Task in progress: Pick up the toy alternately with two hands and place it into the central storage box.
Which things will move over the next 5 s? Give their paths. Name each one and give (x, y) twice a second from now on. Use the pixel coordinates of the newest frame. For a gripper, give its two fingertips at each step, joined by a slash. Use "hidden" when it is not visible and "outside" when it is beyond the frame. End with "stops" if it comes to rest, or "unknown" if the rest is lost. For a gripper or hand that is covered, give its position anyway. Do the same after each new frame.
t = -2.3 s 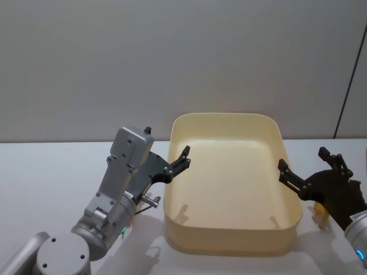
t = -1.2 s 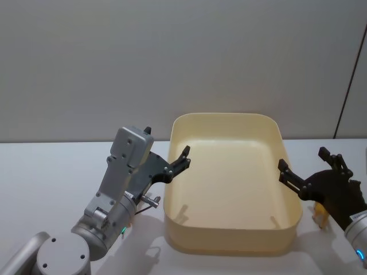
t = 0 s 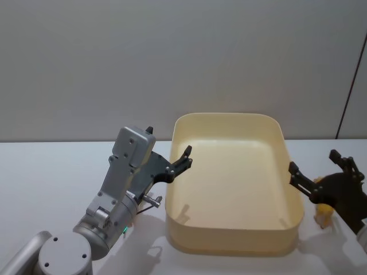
black toy panther: (356, 201) (356, 201) (356, 201) (356, 201) (356, 201) (350, 198) (346, 193) (355, 175) (352, 142) (315, 121) (271, 159)
robot's right gripper: (290, 161)/(329, 149) (318, 176)/(360, 164) (356, 192)/outside (361, 200)/outside (341, 194)/outside (328, 194)/(357, 187) (333, 192)/(345, 189) (347, 176)/(357, 174) (346, 142)/(357, 140) (307, 123)/(317, 119) (244, 116)/(261, 108)

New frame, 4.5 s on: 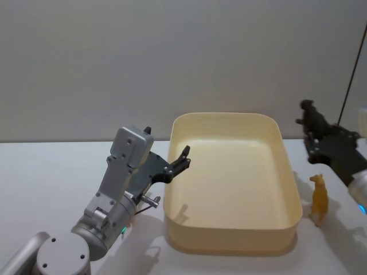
black toy panther: (315, 121) (271, 159) (253, 174) stops
yellow toy cow: (321, 201) (321, 201) (321, 201) (321, 201) (321, 201) (321, 201) (321, 201) (321, 201) (320, 201) (320, 194) (330, 182)
robot's right gripper: (307, 123)/(317, 119) (244, 116)/(261, 108) (231, 118)/(261, 103) (286, 126)/(322, 111) (321, 152)/(359, 139) (334, 182)/outside (323, 195)/(359, 182) (307, 200)/(341, 187) (300, 199)/(330, 188) (303, 196)/(319, 191) (313, 190)/(325, 186)

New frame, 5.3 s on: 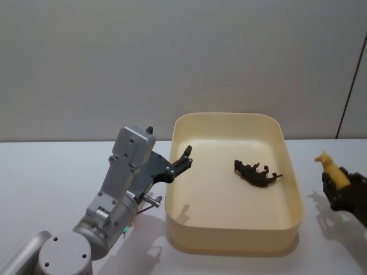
yellow toy cow: (335, 175) (320, 146) (265, 150) (258, 174) (252, 193) stops
robot's left gripper: (148, 136)/(184, 154) (148, 136)/(184, 154) (148, 136)/(184, 154) (148, 136)/(184, 154) (148, 136)/(184, 154) (148, 136)/(184, 154) (128, 149)/(166, 164) (112, 177)/(149, 190) (106, 195)/(142, 207) (107, 195)/(141, 206) (111, 197)/(143, 207)
robot's right gripper: (323, 173)/(337, 169) (310, 146)/(323, 140) (262, 129)/(276, 122) (238, 128)/(265, 113) (267, 128)/(298, 114) (285, 127)/(318, 114) (291, 127)/(324, 114) stops

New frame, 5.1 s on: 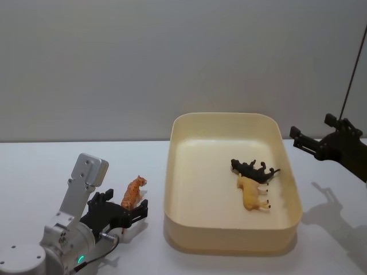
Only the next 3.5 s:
orange toy tiger: (132, 199) (131, 199) (131, 193) (143, 177) (153, 154) (171, 139) (190, 153) (192, 188)
robot's left gripper: (111, 198)/(143, 209) (116, 203)/(137, 210) (122, 205)/(131, 208) (134, 187)/(143, 190) (140, 164)/(149, 168) (162, 145)/(170, 150) (191, 143)/(201, 151) (195, 140)/(217, 158)

